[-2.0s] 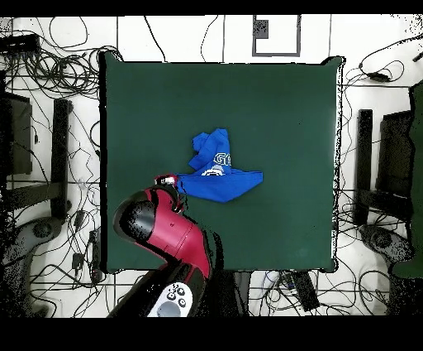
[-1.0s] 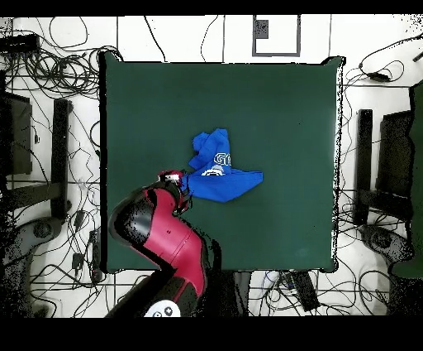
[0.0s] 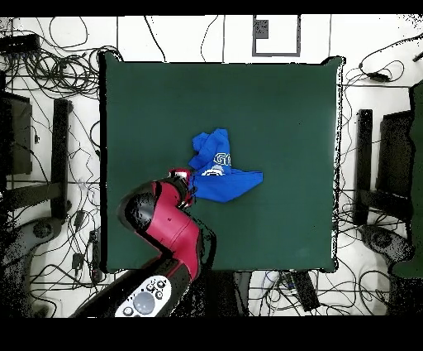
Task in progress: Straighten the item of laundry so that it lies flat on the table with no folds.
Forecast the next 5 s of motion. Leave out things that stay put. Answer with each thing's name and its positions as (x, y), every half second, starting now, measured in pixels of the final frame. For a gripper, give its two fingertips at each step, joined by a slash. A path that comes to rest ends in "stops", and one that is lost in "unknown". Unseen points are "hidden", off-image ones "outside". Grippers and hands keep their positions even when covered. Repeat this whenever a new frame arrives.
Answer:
gripper: (200, 171)/(200, 184) (202, 170)/(202, 183) (197, 165)/(197, 178) (196, 157)/(196, 170) (194, 151)/(194, 164) (189, 138)/(190, 152) (188, 136)/(189, 150) (189, 136)/(190, 150) (192, 136)/(192, 150) (199, 136)/(199, 150) (201, 139)/(202, 152)

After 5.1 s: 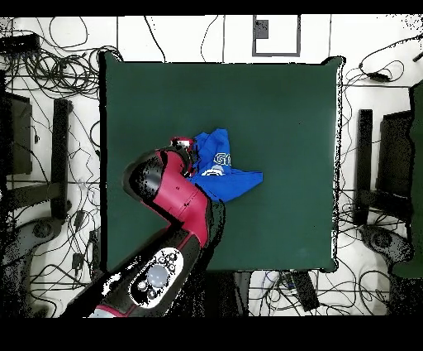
gripper: (201, 141)/(202, 154) (202, 144)/(203, 157) (201, 143)/(201, 156) (198, 141)/(198, 155) (199, 137)/(198, 150) (198, 127)/(198, 140) (194, 126)/(194, 139) (183, 139)/(184, 153) (186, 146)/(186, 159) (188, 149)/(189, 161) (192, 152)/(192, 165)

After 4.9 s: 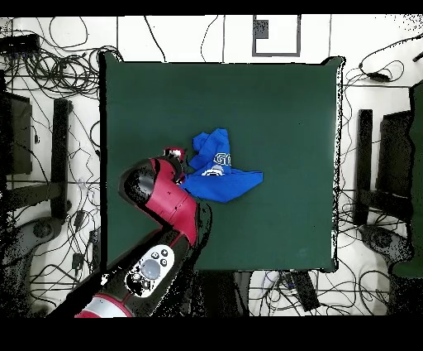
gripper: (191, 150)/(191, 163) (202, 160)/(201, 173) (205, 164)/(204, 177) (204, 164)/(202, 177) (200, 163)/(199, 176) (198, 160)/(197, 173) (198, 160)/(198, 173) (197, 160)/(197, 173) (195, 159)/(195, 172) (188, 158)/(188, 171) (192, 158)/(192, 170)

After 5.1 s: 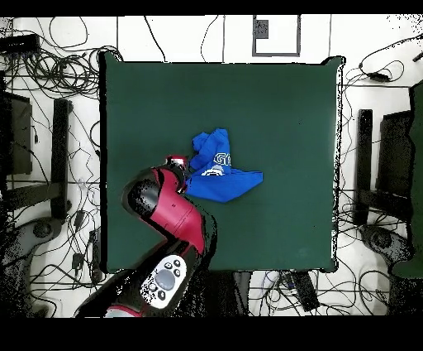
gripper: (193, 158)/(193, 170) (192, 158)/(192, 170) (191, 158)/(191, 170) (192, 159)/(192, 172) (195, 161)/(194, 174) (195, 161)/(195, 174) (192, 161)/(193, 173) (184, 166)/(185, 178) (185, 165)/(187, 177) (192, 162)/(192, 174) (193, 168)/(193, 168)

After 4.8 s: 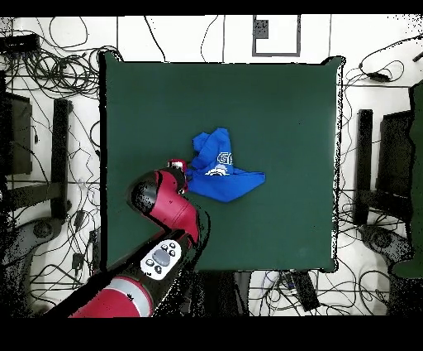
blue T-shirt with white print: (219, 171) (219, 171) (219, 171) (219, 171) (219, 171) (218, 171) (217, 172) (213, 173) (205, 179) (191, 203) (192, 201)
gripper: (193, 162)/(194, 172) (192, 169)/(192, 169) (191, 169)/(191, 169) (191, 169)/(191, 169) (188, 172)/(188, 172) (185, 173)/(185, 173) (187, 176)/(187, 176) (200, 192)/(200, 192) (200, 205)/(200, 205) (182, 225)/(182, 225) (187, 228)/(187, 228)

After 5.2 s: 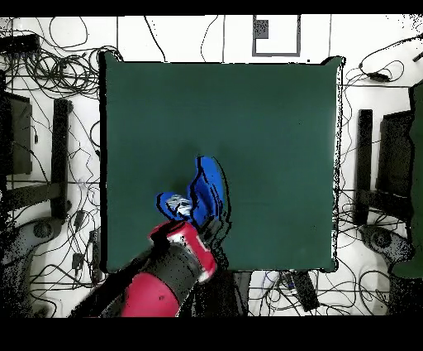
blue T-shirt with white print: (196, 195) (272, 176) (263, 166) (238, 159) (235, 159) (234, 161) (233, 161) (231, 167) (229, 171) stops
gripper: (231, 217)/(231, 217) (288, 199)/(288, 199) (277, 184)/(277, 184) (252, 178)/(252, 178) (240, 179)/(240, 179) (233, 176)/(233, 176) (238, 178)/(238, 178) (231, 193)/(231, 193) (231, 194)/(231, 194) (231, 193)/(231, 193) (229, 190)/(229, 190)

